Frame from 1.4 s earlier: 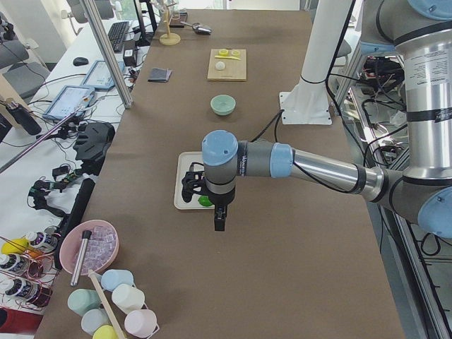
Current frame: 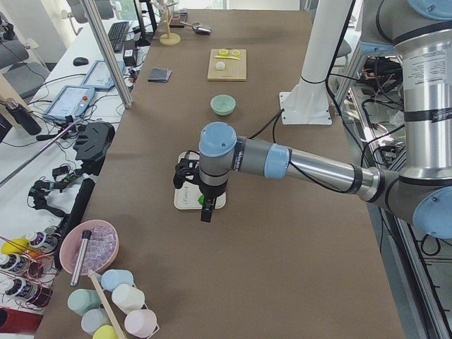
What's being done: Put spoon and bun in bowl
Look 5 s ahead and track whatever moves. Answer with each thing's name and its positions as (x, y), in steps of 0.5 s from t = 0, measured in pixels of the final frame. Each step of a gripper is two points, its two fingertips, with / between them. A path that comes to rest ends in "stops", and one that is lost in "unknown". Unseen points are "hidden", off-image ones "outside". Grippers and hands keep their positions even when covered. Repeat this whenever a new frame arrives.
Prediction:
white bun: (220, 66) (220, 66) (220, 66) (220, 66) (220, 66) (220, 66) (220, 66) (220, 70) (220, 74) (220, 79) (225, 90)
robot's left gripper: (207, 219)/(213, 195) (208, 211)/(215, 186) (209, 210)/(216, 186) (199, 194)/(204, 170) (189, 172)/(192, 154) (188, 170)/(192, 155) (187, 172)/(191, 157) (188, 172)/(192, 157) (188, 171)/(192, 157) (191, 172)/(195, 158) (193, 169)/(197, 155)
robot's right gripper: outside outside outside (222, 9)/(222, 5) (218, 33)/(218, 28) (218, 51)/(218, 45) (222, 64)/(221, 57) (222, 68)/(221, 63) (220, 66)/(220, 64) (220, 78)/(221, 76) (228, 93)/(228, 92)

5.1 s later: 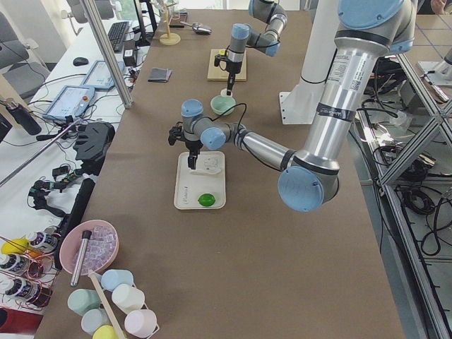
white bun: (226, 93) (225, 99) (224, 104) (223, 107) (223, 107) (223, 107) hidden hidden (223, 107) hidden hidden
white spoon: (206, 171) (206, 171) (206, 171) (206, 171) (206, 170) (205, 161) (204, 136) (209, 118) (216, 107) hidden hidden
robot's left gripper: (193, 169)/(198, 155) (199, 165)/(203, 151) (204, 169)/(207, 155) (206, 175)/(208, 161) (205, 175)/(207, 165) (205, 169)/(206, 168) (202, 141)/(203, 140) (214, 113)/(214, 112) (218, 106)/(219, 104) (212, 114)/(216, 100) (188, 143)/(197, 129)
robot's right gripper: (228, 95)/(228, 94) (224, 98)/(225, 95) (223, 94)/(225, 87) (222, 81)/(225, 75) (222, 80)/(224, 73) (221, 80)/(224, 73) (218, 75)/(221, 69) (217, 59)/(218, 53) (217, 52)/(218, 46) (216, 46)/(217, 40) (216, 29)/(215, 23)

